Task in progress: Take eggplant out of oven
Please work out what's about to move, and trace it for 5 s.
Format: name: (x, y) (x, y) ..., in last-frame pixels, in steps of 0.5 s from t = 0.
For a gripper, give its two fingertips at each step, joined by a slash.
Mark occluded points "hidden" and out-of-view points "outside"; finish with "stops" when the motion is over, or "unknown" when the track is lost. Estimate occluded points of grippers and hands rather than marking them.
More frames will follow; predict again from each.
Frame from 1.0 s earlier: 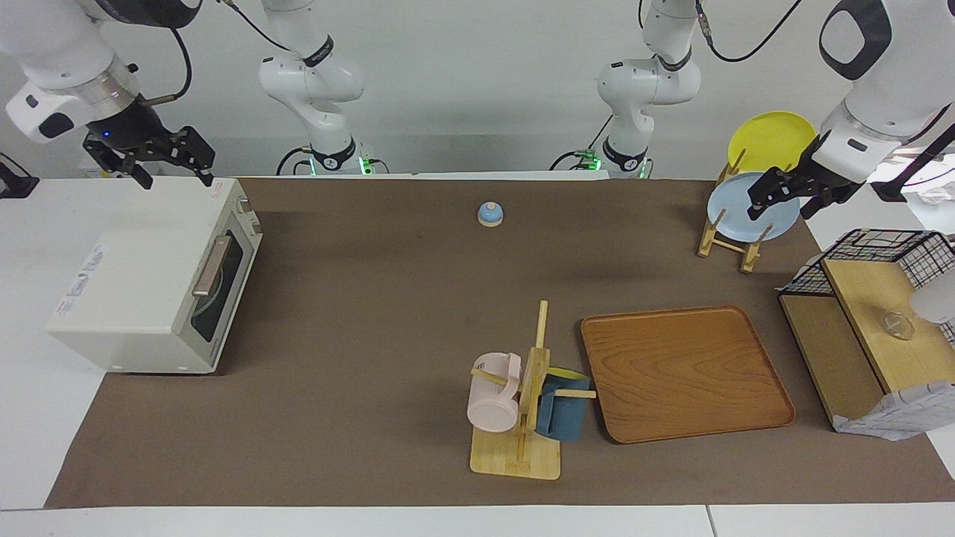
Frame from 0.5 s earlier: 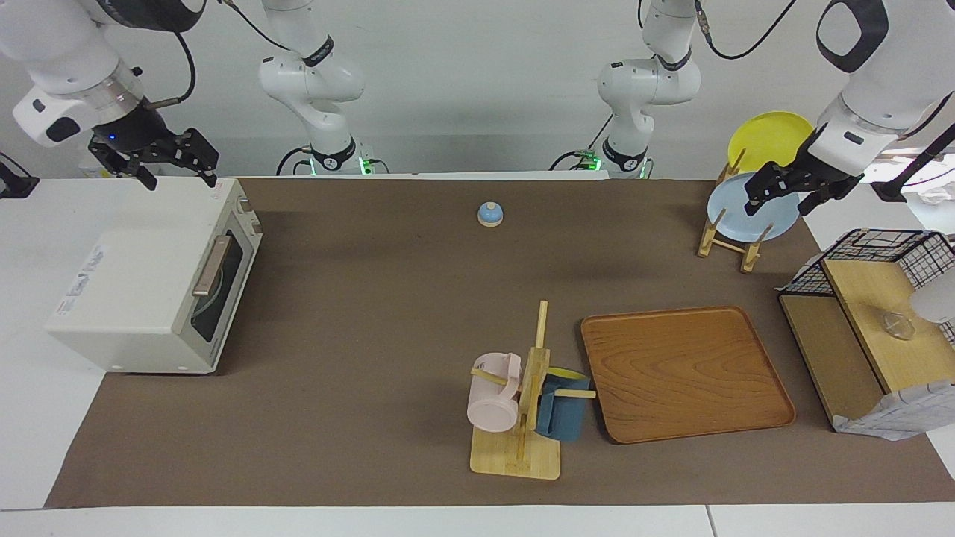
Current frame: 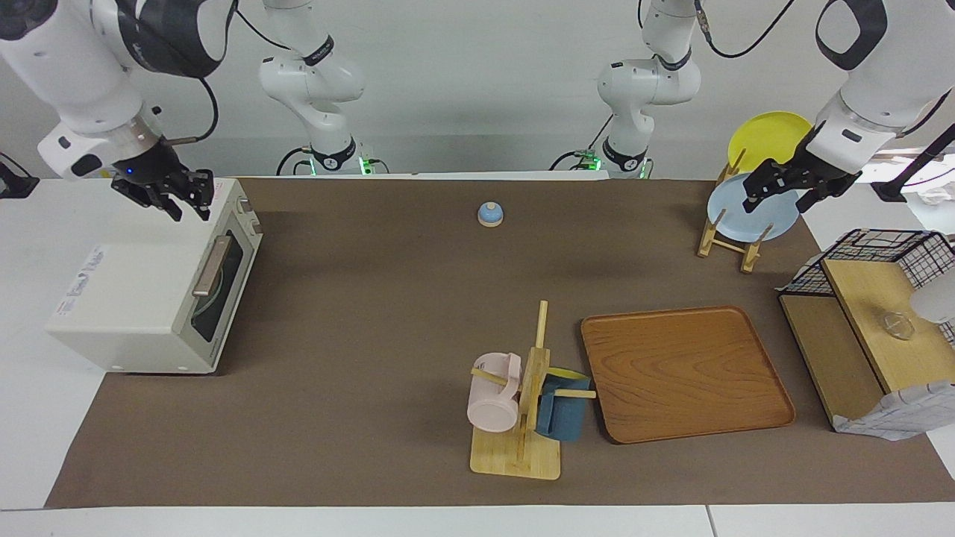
toaster oven door: (219, 283) (219, 283) (219, 283) (222, 283) (245, 290) (268, 304) stops
pale green plate: hidden hidden hidden hidden (210, 288) (210, 288) (212, 290) (221, 292) (222, 292) (220, 293) (249, 300)
dark purple eggplant: hidden hidden hidden hidden hidden (189, 296) (191, 297) (193, 298) (193, 298) (195, 299) (220, 299)
robot's right gripper: (178, 218)/(205, 218) (214, 246)/(215, 246) (212, 256)/(212, 257) (218, 260)/(218, 260) (272, 282)/(272, 282) (306, 319)/(306, 319) (305, 326)/(322, 326) (277, 294)/(301, 295) (249, 289)/(274, 291) (255, 291)/(260, 291) (292, 291)/(293, 290)

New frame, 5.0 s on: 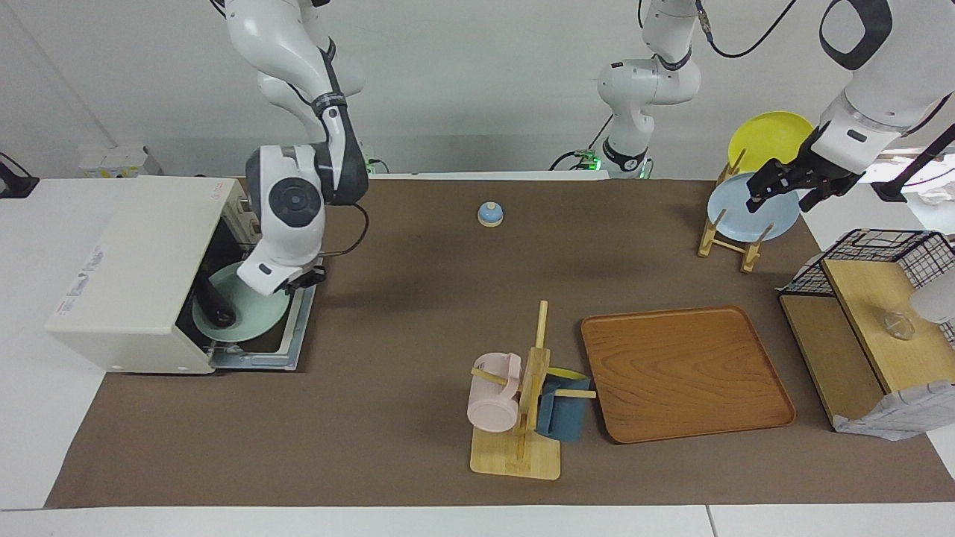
toaster oven door: (270, 307) (270, 307) (270, 307) (270, 307) (270, 307) (270, 307) (270, 307) (270, 306) (259, 300) (223, 284) (220, 283)
pale green plate: (240, 301) (331, 291) (424, 292) (476, 293) stops
dark purple eggplant: (212, 300) (304, 290) (397, 291) (449, 291) (457, 289) (457, 289) (457, 289) (464, 291) (478, 289) (528, 284) (633, 317)
robot's left gripper: (753, 209)/(802, 208) (754, 205)/(802, 203) (736, 201)/(780, 196) (728, 210)/(771, 205) (670, 245)/(712, 242) (490, 273)/(528, 270) (447, 299)/(482, 296) (456, 303)/(471, 301) (457, 303)/(472, 301) (518, 292)/(534, 289) (631, 332)/(647, 330)
robot's right gripper: (284, 291)/(285, 291) (384, 284)/(385, 284) (488, 293)/(489, 293) (519, 287)/(524, 287) (449, 308)/(470, 312) (360, 319)/(360, 319) (325, 312)/(325, 312) (311, 310)/(312, 310) (301, 298)/(302, 298) (224, 266)/(226, 266) (206, 252)/(229, 251)

